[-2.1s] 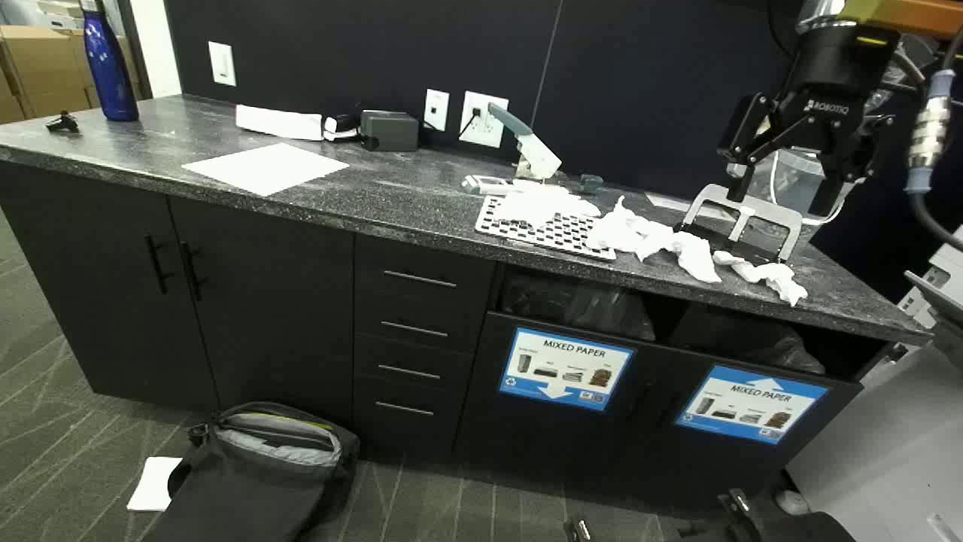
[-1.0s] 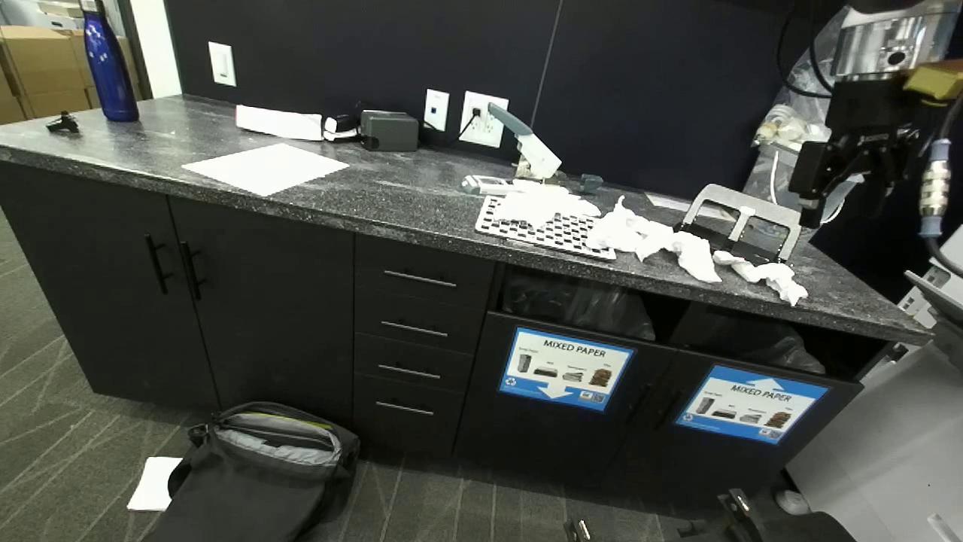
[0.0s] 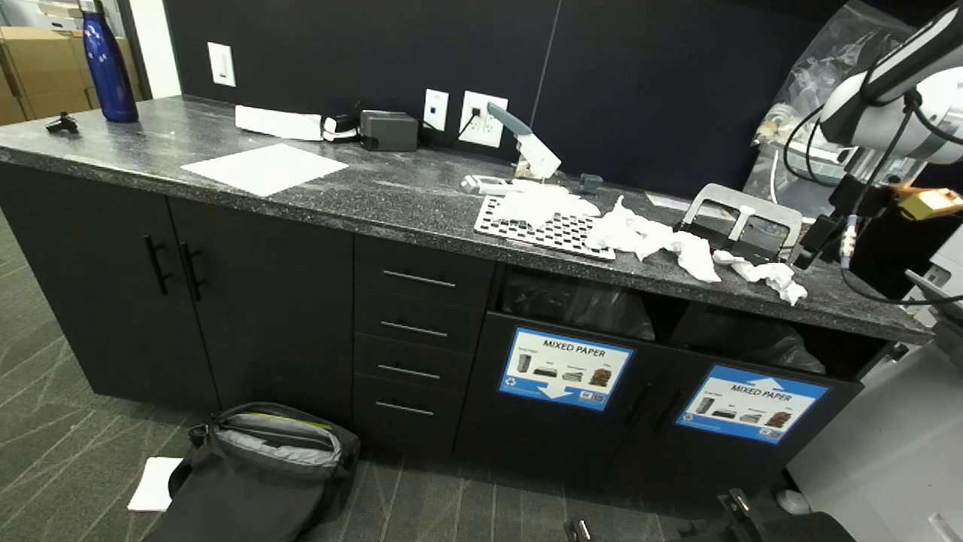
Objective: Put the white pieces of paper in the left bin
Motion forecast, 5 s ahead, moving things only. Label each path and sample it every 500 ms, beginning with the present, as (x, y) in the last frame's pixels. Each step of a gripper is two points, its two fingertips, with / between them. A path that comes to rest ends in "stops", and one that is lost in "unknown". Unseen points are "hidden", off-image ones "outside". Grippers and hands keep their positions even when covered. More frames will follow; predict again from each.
crumpled white paper: (764, 275) (764, 275) (766, 276) (771, 278) (777, 287) (786, 312) (753, 357) (696, 406) (647, 380) hidden hidden
gripper: (826, 260)/(803, 267) (806, 273)/(783, 280) (801, 281)/(784, 286) (790, 292)/(786, 293) (809, 298)/(806, 298) (832, 322)/(828, 322) (787, 375)/(784, 374) (726, 433)/(723, 433) (667, 408)/(664, 407) (622, 362)/(620, 361) (619, 329)/(617, 328)

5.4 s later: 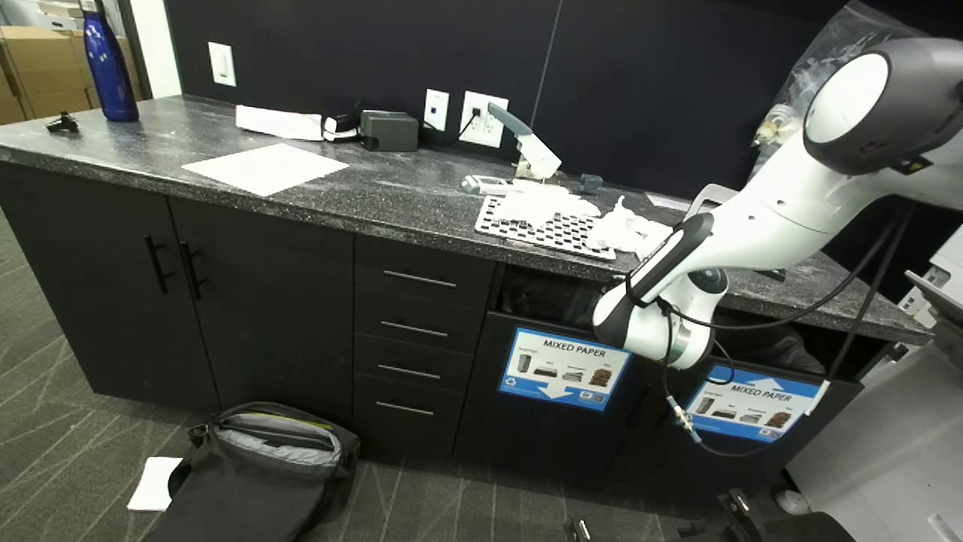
gripper: (612, 323)/(610, 322) (615, 323)/(602, 317) (627, 327)/(596, 313) (639, 342)/(602, 328) (678, 330)/(635, 323) (731, 260)/(688, 269) (736, 230)/(698, 242) (730, 245)/(697, 252) (713, 255)/(684, 258) (701, 265)/(684, 268) (704, 269)/(702, 269)

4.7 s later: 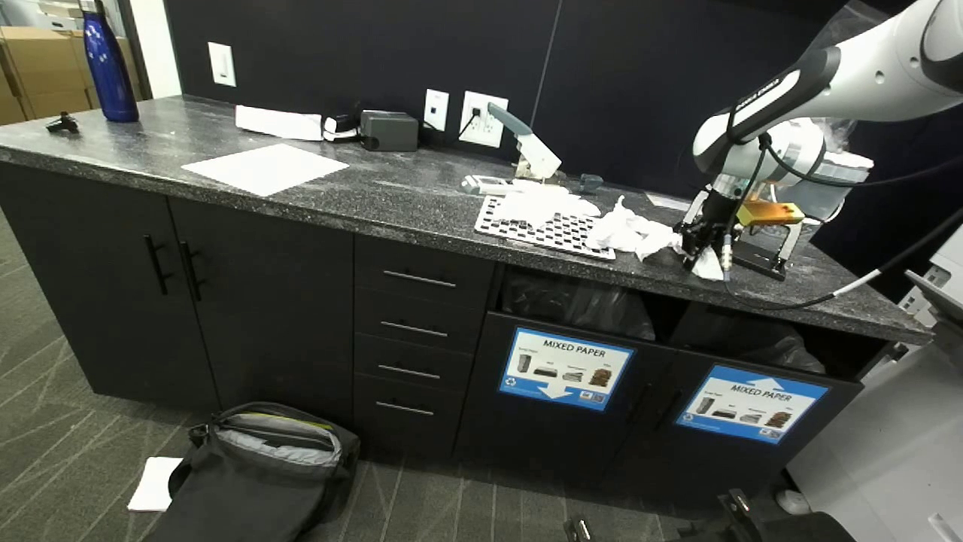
crumpled white paper: (701, 257) (721, 268) (740, 297) (715, 321) (664, 338) (620, 343) (605, 309) hidden hidden hidden hidden
gripper: (698, 267)/(689, 268) (716, 275)/(713, 275) (731, 302)/(728, 302) (724, 358)/(721, 358) (659, 395)/(656, 395) (612, 355)/(609, 355) (601, 324)/(598, 324) (595, 309)/(592, 309) (601, 312)/(587, 311) (619, 310)/(586, 308) (650, 324)/(610, 323)

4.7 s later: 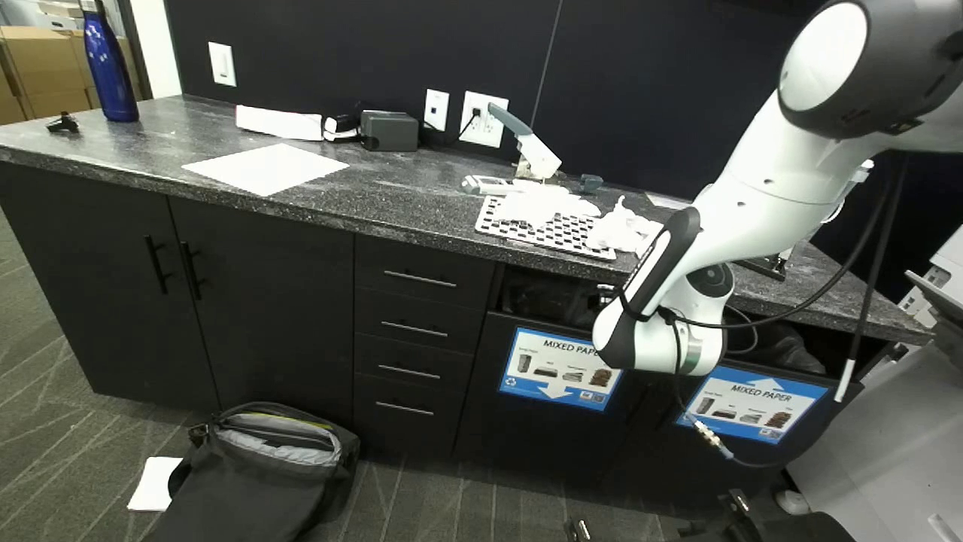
crumpled white paper: (645, 235) (645, 235) (645, 235) (645, 235) (645, 235) (645, 235) (652, 237) (664, 240) (679, 244) (709, 268) (704, 318)
gripper: (630, 311)/(593, 309) (667, 335)/(624, 336) (698, 290)/(655, 295) (681, 223)/(641, 222) (678, 233)/(642, 232) (676, 239)/(641, 240) (672, 247)/(645, 247) (664, 252)/(656, 252) (681, 261)/(678, 261) (716, 289)/(712, 288) (701, 351)/(696, 350)

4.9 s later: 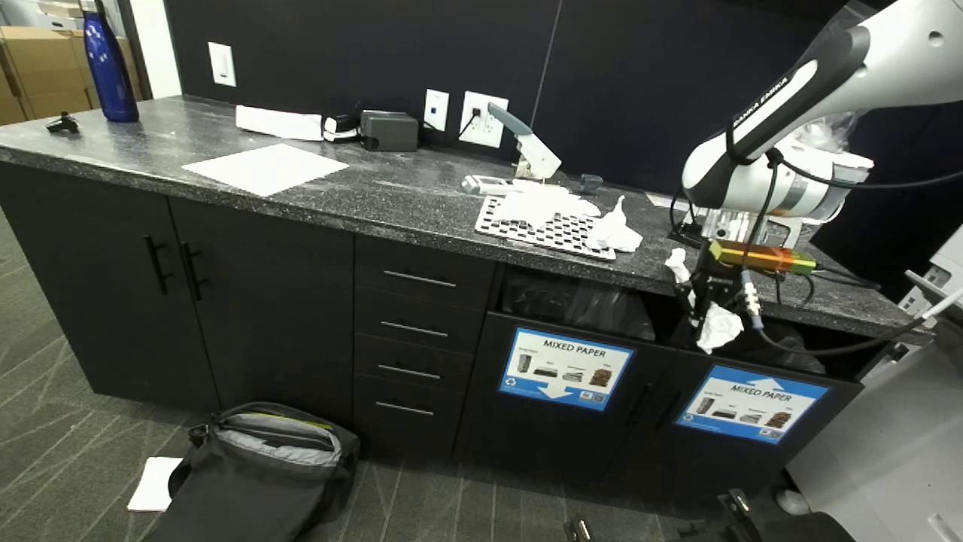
crumpled white paper: (706, 307) (694, 388) (651, 377) (622, 359) (611, 331) hidden hidden hidden hidden (537, 309) hidden
gripper: (702, 339)/(697, 339) (698, 419)/(693, 419) (650, 406)/(646, 405) (619, 386)/(615, 385) (607, 338)/(604, 337) (595, 324)/(592, 323) (590, 316)/(587, 315) (596, 318)/(583, 315) (608, 319)/(577, 312) (586, 322)/(553, 318) (587, 317)/(555, 316)

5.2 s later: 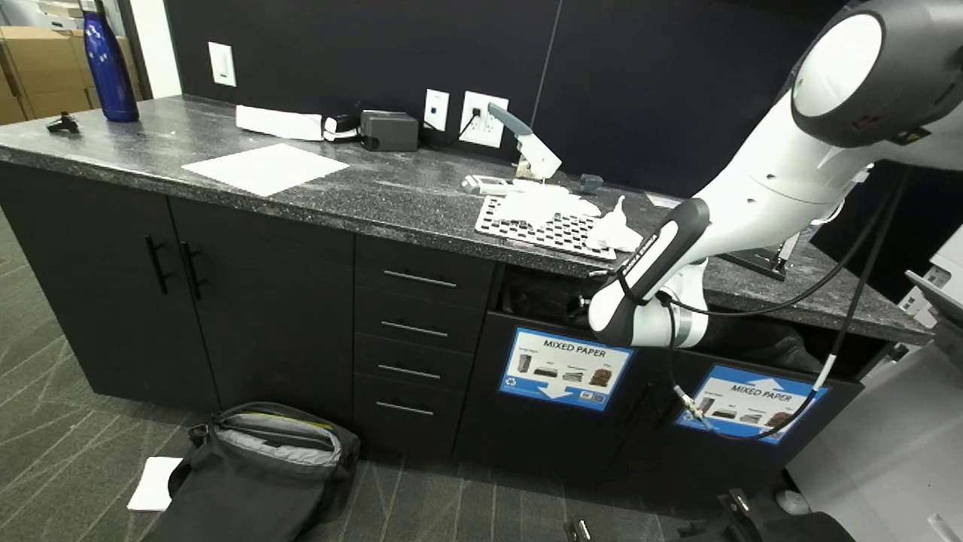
crumpled white paper: (612, 230) (612, 230) (612, 230) (612, 230) (612, 230) (612, 231) (616, 233) (637, 238) (673, 273) (675, 311) (643, 334)
gripper: (604, 319)/(570, 318) (638, 333)/(598, 334) (659, 327)/(614, 328) (648, 241)/(601, 231) (626, 245)/(584, 233) (625, 243)/(588, 231) (616, 244)/(601, 240) (634, 240)/(628, 239) (672, 278)/(664, 278) (691, 340)/(683, 339) (651, 355)/(644, 354)

